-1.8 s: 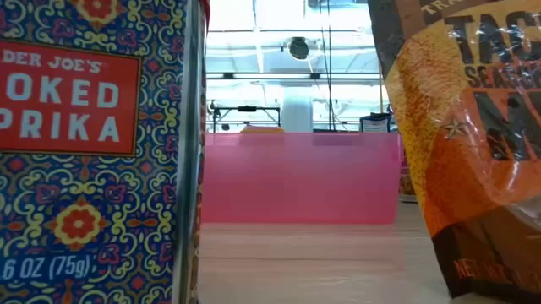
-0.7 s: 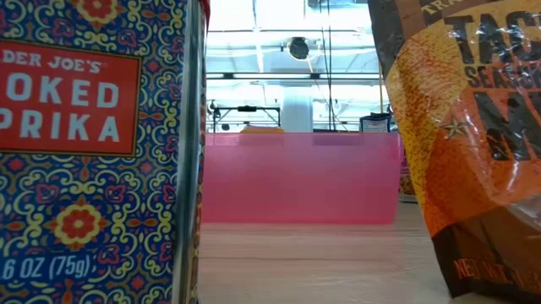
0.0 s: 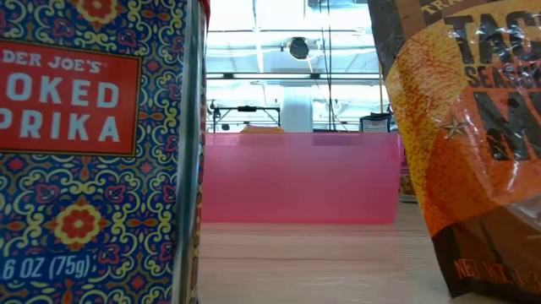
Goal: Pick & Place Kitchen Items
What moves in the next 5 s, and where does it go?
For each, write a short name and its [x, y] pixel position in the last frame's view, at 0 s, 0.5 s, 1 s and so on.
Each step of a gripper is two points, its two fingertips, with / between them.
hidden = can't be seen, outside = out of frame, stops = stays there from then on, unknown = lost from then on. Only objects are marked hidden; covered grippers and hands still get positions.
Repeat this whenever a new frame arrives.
robot's right gripper: [419, 32]/[415, 38] [420, 30]/[416, 35] [406, 42]/[404, 47] [397, 55]/[400, 58] [402, 76]/[410, 76] [411, 118]/[421, 117] [427, 140]/[437, 139] [431, 159]/[441, 156] [434, 174]/[445, 170] [435, 178]/[446, 173] [436, 182]/[447, 178]

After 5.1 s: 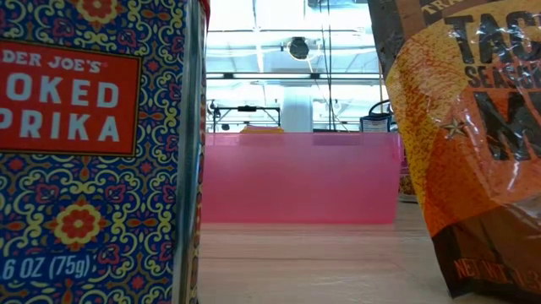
robot's right gripper: [435, 182]/[446, 178] [435, 184]/[446, 180] [432, 184]/[444, 181] [429, 186]/[442, 184] [431, 186]/[446, 185] [435, 186]/[444, 186] [438, 187]/[442, 187] [405, 155]/[408, 156] [363, 122]/[366, 123] [318, 132]/[320, 133] [300, 145]/[302, 146]

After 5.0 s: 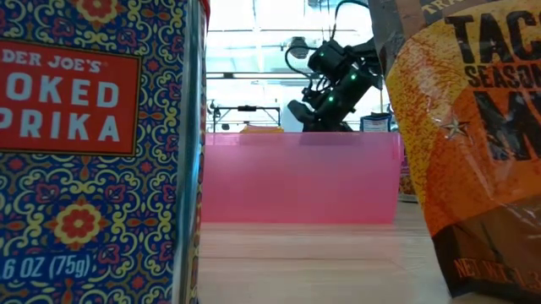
robot's right gripper: [300, 145]/[302, 146] [298, 148]/[307, 150] [315, 126]/[322, 127] [374, 116]/[379, 117] [422, 121]/[427, 120] [454, 152]/[459, 148] [471, 164]/[477, 160] [475, 175]/[480, 171] [465, 178]/[470, 174] [460, 181]/[466, 177] [466, 187]/[472, 183]

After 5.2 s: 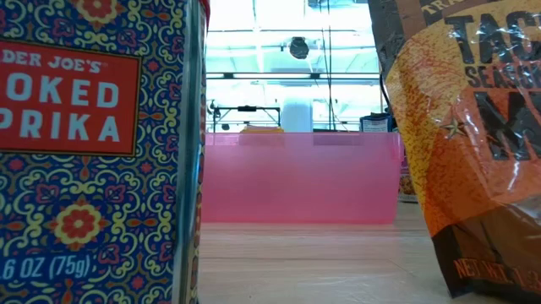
robot's left gripper: [146, 95]/[148, 88] [146, 95]/[148, 88] [146, 95]/[148, 88] [146, 95]/[148, 88] [146, 95]/[148, 89] [145, 95]/[148, 89] [145, 95]/[148, 89] [146, 91]/[148, 84] [134, 99]/[144, 94] [124, 122]/[136, 115] [121, 156]/[133, 150]
robot's right gripper: [467, 190]/[473, 185] [471, 191]/[472, 189] [430, 167]/[432, 166] [354, 135]/[356, 135] [312, 132]/[313, 133] [297, 138]/[299, 139] [296, 137]/[299, 139] [295, 136]/[300, 140] [294, 135]/[300, 138] [291, 131]/[296, 135] [290, 131]/[296, 135]

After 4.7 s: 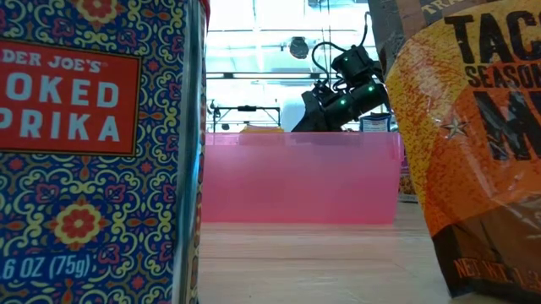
yellow mustard squeeze bottle: hidden hidden hidden hidden hidden hidden hidden hidden [202, 63] [239, 50] [259, 39]
robot's left gripper: [124, 134]/[136, 129] [127, 157]/[138, 150] [104, 161]/[115, 156] [91, 178]/[104, 174] [90, 189]/[102, 188] [83, 200]/[93, 202] [79, 174]/[85, 176] [148, 101]/[155, 98] [197, 75]/[204, 66] [240, 62]/[246, 48] [259, 49]/[265, 33]
robot's right gripper: [290, 131]/[296, 135] [290, 131]/[296, 135] [290, 131]/[296, 135] [290, 131]/[295, 135] [290, 131]/[295, 135] [290, 131]/[295, 134] [290, 131]/[295, 134] [282, 124]/[287, 126] [272, 73]/[277, 68] [268, 51]/[271, 41] [269, 46]/[272, 29]

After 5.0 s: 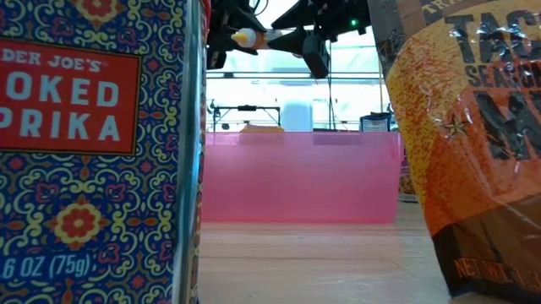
yellow mustard squeeze bottle: [259, 39] [265, 37] [271, 34] [275, 40] [278, 48] [281, 78] [285, 99] [285, 119] [281, 137] hidden hidden
robot's left gripper: [259, 49]/[265, 33] [267, 42]/[272, 24] [267, 36]/[272, 17] [268, 39]/[273, 15] [254, 31]/[256, 1] [230, 45]/[235, 24] [216, 69]/[221, 58] [209, 104]/[214, 95] [222, 90]/[226, 79] [226, 87]/[231, 78] [226, 88]/[231, 78]
robot's right gripper: [269, 46]/[272, 29] [264, 50]/[266, 26] [264, 46]/[265, 31] [266, 44]/[268, 35] [273, 54]/[275, 47] [282, 85]/[285, 80] [280, 104]/[282, 104] [279, 121]/[282, 122] [276, 148]/[279, 149] [275, 152]/[279, 153] [274, 153]/[281, 156]

